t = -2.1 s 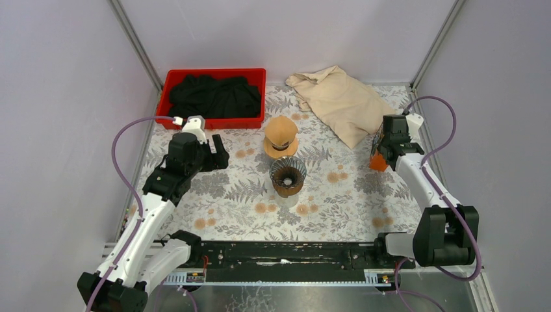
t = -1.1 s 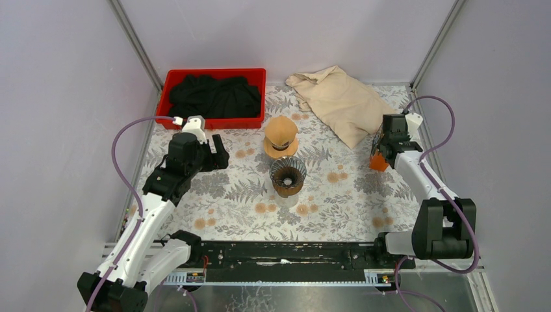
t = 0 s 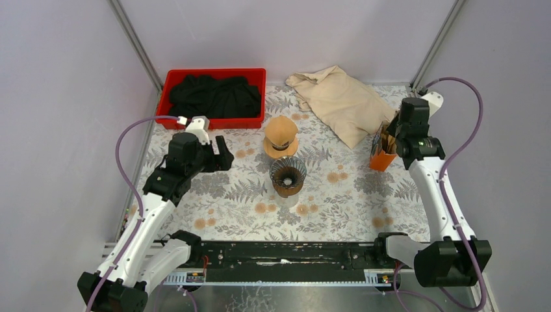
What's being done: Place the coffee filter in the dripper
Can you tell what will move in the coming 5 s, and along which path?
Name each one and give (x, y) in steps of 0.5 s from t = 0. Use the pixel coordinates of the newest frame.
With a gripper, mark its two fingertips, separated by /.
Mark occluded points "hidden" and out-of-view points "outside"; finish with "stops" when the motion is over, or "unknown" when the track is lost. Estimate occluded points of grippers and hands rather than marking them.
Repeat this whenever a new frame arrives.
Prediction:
brown paper coffee filter: (392, 128) (395, 121) (390, 123) (372, 120) (344, 114) (318, 109) (309, 108) (303, 108) stops
robot's left gripper: (212, 156)/(233, 156) (218, 155)/(238, 156) (223, 152)/(243, 154) (232, 146)/(250, 149) (257, 133)/(277, 139) (278, 121)/(300, 130) (286, 116)/(309, 127) (284, 112)/(306, 122) (282, 112)/(305, 123) (286, 113)/(300, 119) (288, 112)/(301, 118)
robot's right gripper: (398, 124)/(398, 124) (397, 120)/(397, 120) (394, 115)/(394, 115) (375, 109)/(375, 109) (342, 106)/(342, 106) (319, 108)/(319, 108) (307, 111)/(307, 111) stops

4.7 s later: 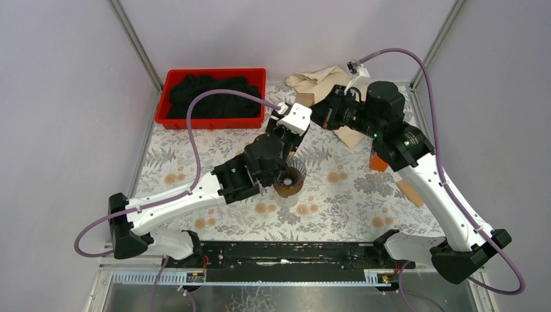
brown paper coffee filter: (303, 109) (302, 109) (303, 111) hidden hidden hidden (301, 124) (297, 130) (293, 139) (292, 147) (291, 156)
robot's left gripper: (287, 112)/(300, 118) (292, 114)/(298, 116) (292, 117)/(292, 117) (286, 116)/(286, 116) (292, 120)/(292, 120) (291, 118)/(291, 118) (286, 123)/(286, 123) (278, 127)/(278, 127) (275, 139)/(276, 139) (272, 147)/(272, 147) (276, 165)/(276, 165)
robot's right gripper: (303, 111)/(303, 111) (301, 111)/(301, 111) (301, 109)/(304, 109) (307, 108)/(314, 106) (297, 114)/(306, 112) (301, 123)/(303, 122) (307, 120)/(307, 120) (311, 127)/(312, 127) (309, 133)/(309, 133) (309, 139)/(310, 139) (307, 149)/(307, 148)

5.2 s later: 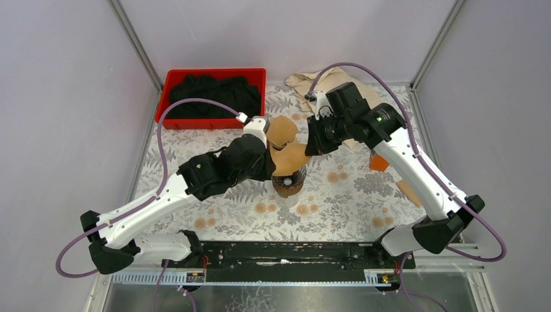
brown paper coffee filter: (290, 159) (289, 165) (288, 170) (285, 171) stops
robot's left gripper: (275, 166)/(275, 166) (275, 172)/(275, 172) (273, 175)/(273, 175) (272, 175)/(275, 175) (264, 172)/(280, 173) (256, 166)/(276, 167) (252, 174)/(272, 175) (254, 176)/(273, 177) (253, 173)/(273, 173) (259, 169)/(279, 170) (259, 169)/(278, 170)
robot's right gripper: (306, 153)/(307, 153) (305, 161)/(306, 161) (303, 164)/(305, 163) (303, 164)/(305, 163) (301, 162)/(307, 160) (295, 164)/(304, 161) (296, 174)/(305, 170) (296, 174)/(305, 170) (293, 169)/(305, 163) (291, 176)/(303, 169) (294, 182)/(306, 174)

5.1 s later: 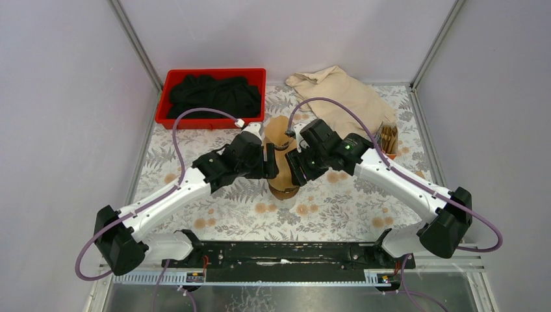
robot's right gripper: (294, 182)/(306, 174) (293, 180)/(306, 172) (291, 178)/(305, 169) (292, 184)/(305, 175) (291, 183)/(304, 173) (290, 184)/(303, 174) (293, 183)/(307, 172) (293, 178)/(308, 166) (294, 183)/(309, 171) (293, 182)/(309, 170) (292, 174)/(309, 163)

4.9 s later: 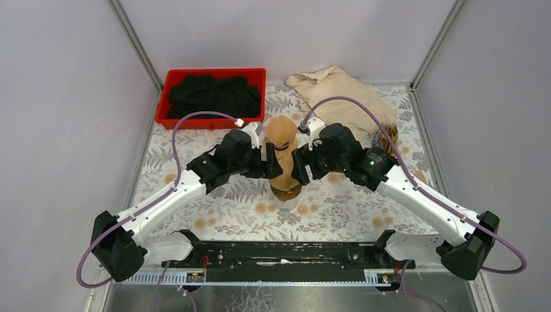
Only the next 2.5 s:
robot's left gripper: (263, 169)/(282, 171) (263, 166)/(283, 167) (244, 152)/(265, 151) (202, 144)/(225, 139) (173, 142)/(199, 136) (171, 148)/(197, 141)
robot's right gripper: (292, 174)/(308, 163) (293, 172)/(310, 161) (315, 148)/(341, 139) (363, 136)/(394, 137) (374, 138)/(406, 141) (374, 139)/(406, 142)

